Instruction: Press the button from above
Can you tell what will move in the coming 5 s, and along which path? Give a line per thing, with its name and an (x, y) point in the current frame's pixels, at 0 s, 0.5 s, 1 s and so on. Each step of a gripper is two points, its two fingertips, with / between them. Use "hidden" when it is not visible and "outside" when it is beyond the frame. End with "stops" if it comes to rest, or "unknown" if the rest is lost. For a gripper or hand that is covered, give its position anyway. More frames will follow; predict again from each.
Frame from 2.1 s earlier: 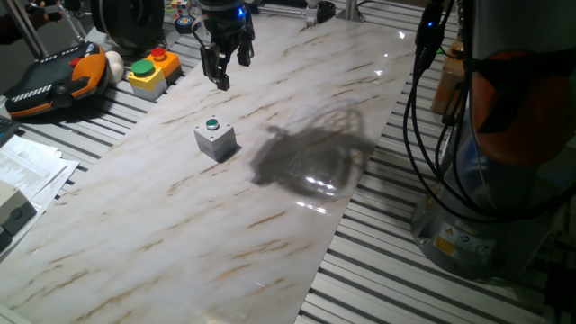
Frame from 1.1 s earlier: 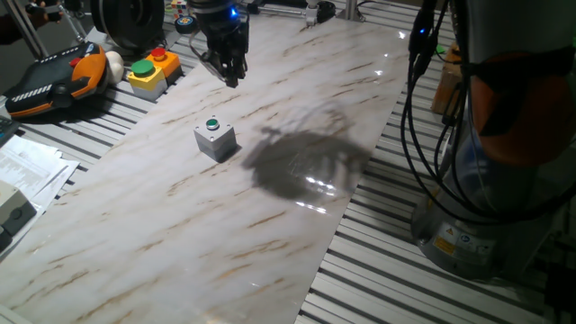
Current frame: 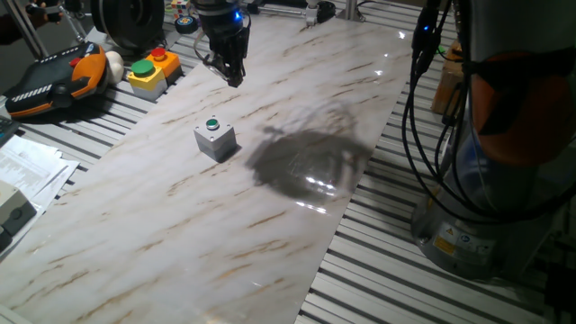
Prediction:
black two-finger gripper: (235, 86)/(239, 82) (235, 86)/(239, 82) (234, 87)/(239, 83) (228, 93)/(232, 89) (220, 102)/(225, 98) (215, 110)/(220, 106) (211, 115)/(216, 111) stops

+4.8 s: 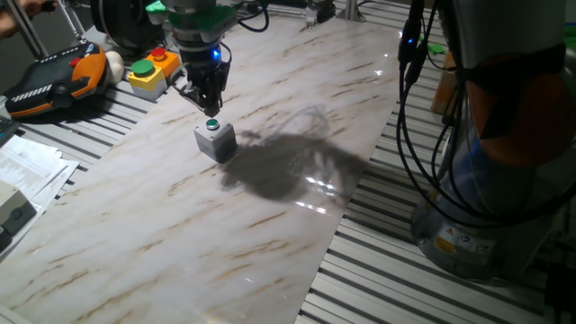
black two-finger gripper: (211, 116)/(215, 112) (211, 124)/(215, 120) (204, 126)/(215, 117) (197, 131)/(217, 115) (192, 136)/(214, 120) (191, 138)/(212, 123) stops

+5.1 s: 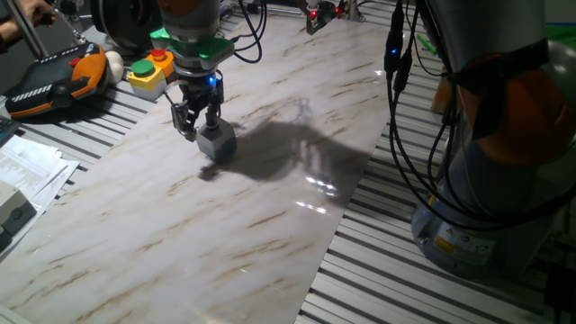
black two-finger gripper: (192, 140)/(212, 125) (192, 141)/(212, 126) (192, 142)/(212, 126) (192, 142)/(212, 126) (192, 139)/(212, 122) (192, 131)/(212, 113) (194, 121)/(213, 104) (200, 109)/(213, 98) (208, 100)/(213, 95) (213, 95)/(217, 90) (216, 91)/(220, 87)

